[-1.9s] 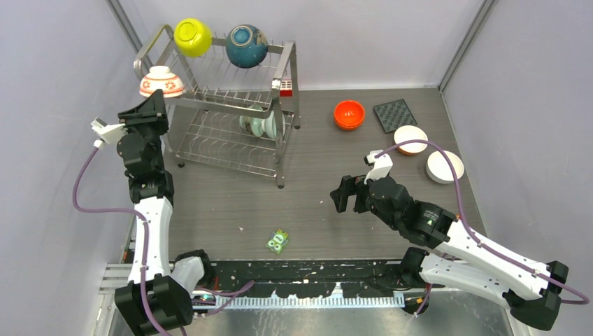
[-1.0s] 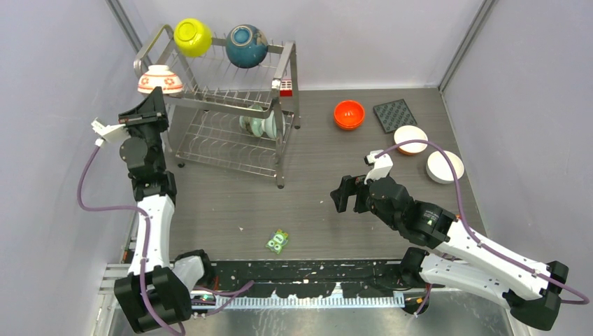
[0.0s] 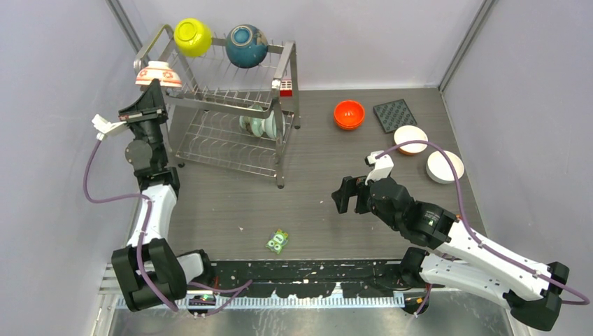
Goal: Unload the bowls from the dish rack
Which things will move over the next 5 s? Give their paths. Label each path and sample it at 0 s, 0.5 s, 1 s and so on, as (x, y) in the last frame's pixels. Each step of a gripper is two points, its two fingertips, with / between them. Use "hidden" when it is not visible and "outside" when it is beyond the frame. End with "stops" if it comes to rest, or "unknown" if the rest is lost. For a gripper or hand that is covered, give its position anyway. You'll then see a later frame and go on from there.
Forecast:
white bowl with orange pattern: (158, 75) (157, 70) (154, 64) (151, 54) (164, 56) (205, 93) (245, 133) (272, 166) (283, 195) (293, 216) (299, 227)
robot's left gripper: (154, 80)/(154, 80) (154, 77)/(154, 76) (149, 70)/(149, 70) (145, 60)/(144, 60) (156, 66)/(156, 66) (207, 97)/(207, 97) (245, 139)/(245, 140) (276, 185)/(277, 186) (285, 218)/(285, 219) (286, 239)/(286, 240) (292, 243)/(291, 244)
robot's right gripper: (334, 194)/(361, 188) (335, 195)/(362, 189) (336, 195)/(362, 189) (336, 195)/(363, 189) (340, 193)/(367, 188) (343, 187)/(372, 182) (338, 183)/(366, 180) (334, 179)/(364, 178) (344, 166)/(373, 169) (332, 182)/(359, 180) (314, 206)/(337, 194)

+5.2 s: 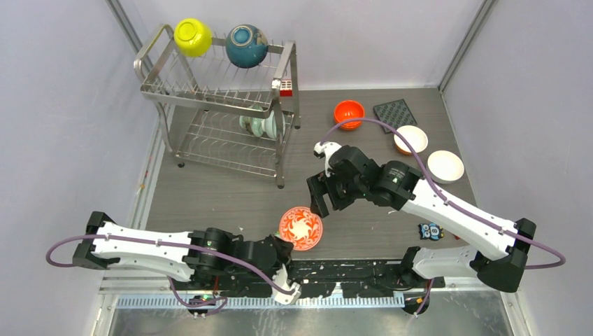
white bowl with orange pattern: (300, 228) (301, 236) (300, 237) (300, 238) (299, 238) (298, 238) (299, 236) (311, 214) (316, 207) stops
robot's left gripper: (292, 246)/(292, 247) (293, 254)/(293, 255) (293, 256)/(293, 257) (293, 256)/(293, 257) (293, 256)/(292, 257) (290, 257)/(290, 258) (299, 236)/(289, 266) (293, 215)/(303, 250) (277, 206)/(305, 208) (290, 206)/(302, 205) (289, 208)/(298, 207)
robot's right gripper: (313, 209)/(334, 197) (312, 219)/(330, 205) (309, 224)/(324, 212) (310, 226)/(319, 219) (309, 226)/(315, 222) (313, 227)/(313, 227) (314, 227)/(314, 226) (325, 208)/(326, 207) (335, 202)/(335, 202) stops

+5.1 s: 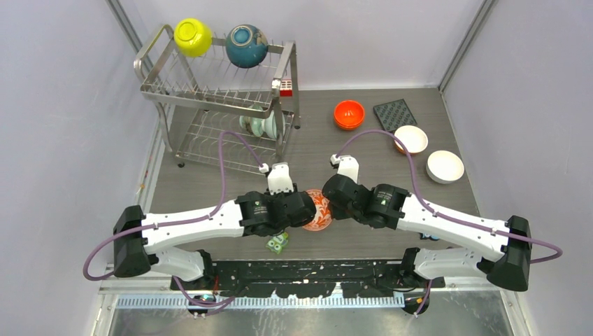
white bowl with orange pattern: (315, 210) (314, 211) (313, 211) (312, 210) (318, 208) (352, 176) (381, 138) (384, 127) (382, 124) (407, 124) (413, 129)
robot's left gripper: (289, 208)/(298, 207) (295, 210)/(296, 210) (293, 213)/(294, 212) (293, 212)/(294, 212) (279, 213)/(307, 206) (253, 205)/(280, 200) (242, 220)/(266, 214) (246, 224)/(271, 217) (248, 224)/(274, 219) stops
robot's right gripper: (332, 206)/(332, 206) (331, 207)/(332, 207) (326, 207)/(336, 205) (326, 208)/(331, 208) (332, 209)/(333, 209) (371, 173)/(371, 173) (402, 150)/(402, 150) (400, 133)/(401, 134) (394, 141)/(394, 142) (427, 142)/(428, 142) (425, 143)/(425, 143)

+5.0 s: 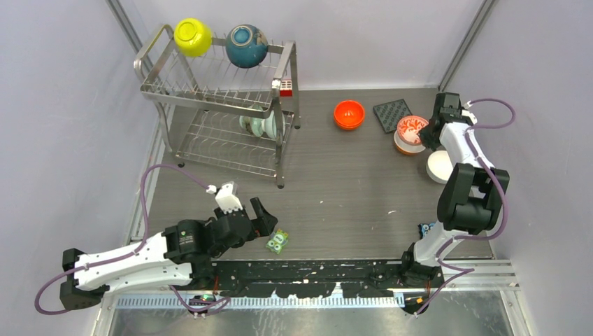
robot's left gripper: (251, 224)/(276, 219) (251, 224)/(277, 219) (254, 226)/(280, 221) (255, 226)/(280, 221) (255, 227)/(280, 222) (255, 227)/(280, 223) (255, 227)/(280, 222) (255, 227)/(280, 222) (255, 227)/(280, 223) (244, 213)/(271, 211) (224, 182)/(256, 186)
robot's right gripper: (424, 143)/(425, 144) (423, 145)/(423, 145) (421, 146)/(422, 147) (420, 144)/(423, 148) (420, 141)/(425, 148) (424, 141)/(427, 145) (422, 144)/(425, 148) (422, 147)/(423, 149) (419, 143)/(426, 152) (397, 89)/(415, 103) (360, 128)/(380, 133)

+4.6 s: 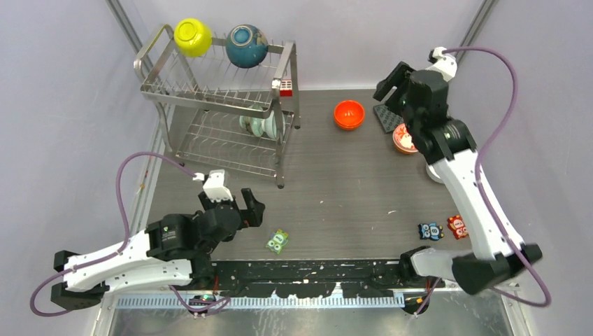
dark blue bowl: (246, 45) (246, 45) (246, 45) (246, 45) (246, 45) (247, 44) (247, 44) (247, 44) (247, 45) (243, 54) (242, 61)
pale green bowl: (272, 124) (272, 124) (272, 124) (272, 124) (272, 124) (273, 123) (273, 122) (273, 122) (273, 124) (270, 134) (269, 143)
pale green bowl: (254, 122) (254, 122) (254, 122) (254, 122) (254, 122) (254, 121) (255, 120) (255, 120) (254, 121) (252, 129) (251, 136)
robot's left gripper: (235, 206)/(263, 205) (224, 166)/(258, 173) (231, 117)/(267, 120) (259, 185)/(286, 196) (270, 161)/(296, 171) (279, 158)/(294, 163) (269, 154)/(288, 157) (275, 155)/(287, 156) (279, 156)/(285, 157) (267, 172)/(273, 173) (259, 182)/(265, 183)
robot's right gripper: (382, 84)/(404, 96) (351, 151)/(369, 156) (341, 168)/(355, 173) (333, 172)/(346, 177) (340, 173)/(354, 177) (341, 175)/(355, 179) (341, 175)/(356, 179) (342, 176)/(357, 180) (340, 173)/(354, 177) (324, 150)/(339, 151) (299, 117)/(316, 113)

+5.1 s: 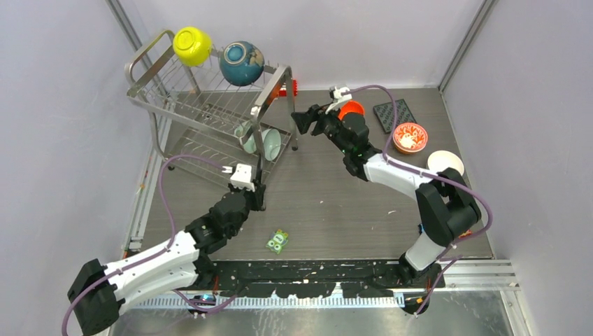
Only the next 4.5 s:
metal dish rack: (213, 114) (213, 115) (212, 115) (218, 114) (232, 111) (248, 108) (255, 107) (258, 106) (250, 104) (243, 103)
yellow bowl: (192, 45) (192, 46) (192, 46) (204, 44) (229, 41) (259, 41) (277, 42) (288, 43) (284, 42) (282, 42)
dark blue bowl: (241, 63) (240, 64) (240, 65) (250, 66) (266, 70) (280, 78) (287, 83) (291, 86) (283, 85) (277, 84)
pale green bowl: (269, 145) (268, 145) (268, 146) (272, 149) (280, 155) (283, 164) (283, 169) (282, 172) (274, 170) (266, 169)
pale green bowl: (250, 137) (250, 138) (249, 138) (255, 140) (264, 142) (274, 146) (278, 149) (280, 150) (274, 149) (267, 148)
robot's left gripper: (258, 184)/(263, 185) (255, 185)/(261, 186) (253, 186)/(259, 186) (252, 188)/(258, 189) (245, 192)/(252, 192) (230, 193)/(237, 192) (223, 193)/(228, 192) (221, 187)/(225, 186) (219, 188)/(235, 183) (222, 193)/(242, 188)
robot's right gripper: (293, 113)/(309, 108) (282, 109)/(295, 103) (284, 110)/(290, 108) (290, 114)/(295, 112) (302, 127)/(307, 125) (304, 146)/(309, 144) (302, 158)/(307, 155) (300, 161)/(305, 160) (291, 160)/(296, 159) (280, 160)/(287, 160)

